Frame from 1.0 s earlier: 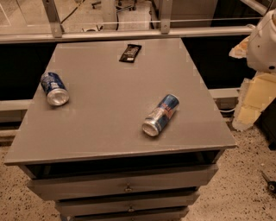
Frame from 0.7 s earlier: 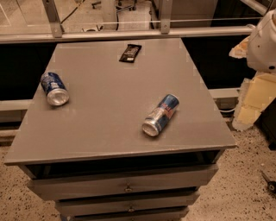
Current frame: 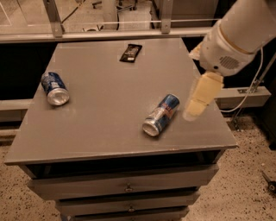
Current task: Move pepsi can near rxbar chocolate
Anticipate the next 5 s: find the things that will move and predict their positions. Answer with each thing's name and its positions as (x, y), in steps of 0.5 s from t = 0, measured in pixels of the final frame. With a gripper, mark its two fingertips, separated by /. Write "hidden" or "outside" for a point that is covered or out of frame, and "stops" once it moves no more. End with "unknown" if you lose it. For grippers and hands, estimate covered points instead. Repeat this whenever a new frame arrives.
blue pepsi can: (55, 89) (55, 89) (55, 89) (55, 89) (55, 89) (55, 89) (55, 89) (53, 89) (47, 89) (51, 81) (59, 69)
robot gripper: (188, 118)/(191, 55) (162, 112)/(173, 52) (154, 110)/(168, 51) (118, 115)/(135, 57) (64, 123)/(87, 68) (36, 125)/(62, 76) (27, 119)/(55, 76) (33, 115)/(57, 80) (42, 106)/(56, 86) (49, 96)/(61, 77) (58, 85)/(69, 66)

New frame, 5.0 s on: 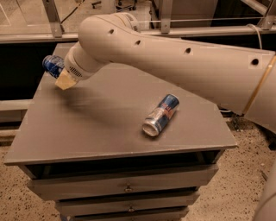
blue pepsi can: (59, 69) (81, 67) (113, 62) (152, 54) (162, 54) (161, 57) (161, 57) (161, 57) (152, 53) (140, 59) (135, 63)
robot gripper: (58, 85)/(69, 66) (79, 84)/(90, 65) (110, 77)/(123, 60) (147, 69)/(161, 54) (159, 68)/(172, 53) (158, 70)/(170, 54) (158, 70)/(171, 54) (158, 70)/(171, 54) (150, 67)/(163, 48) (133, 59)/(150, 35) (129, 57)/(146, 29)

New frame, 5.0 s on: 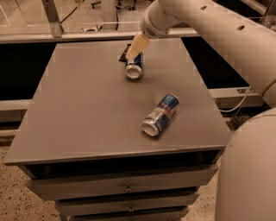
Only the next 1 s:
blue pepsi can: (135, 63) (141, 65) (140, 65)
robot gripper: (129, 57)/(146, 29) (130, 60)/(149, 32) (131, 60)/(151, 33)

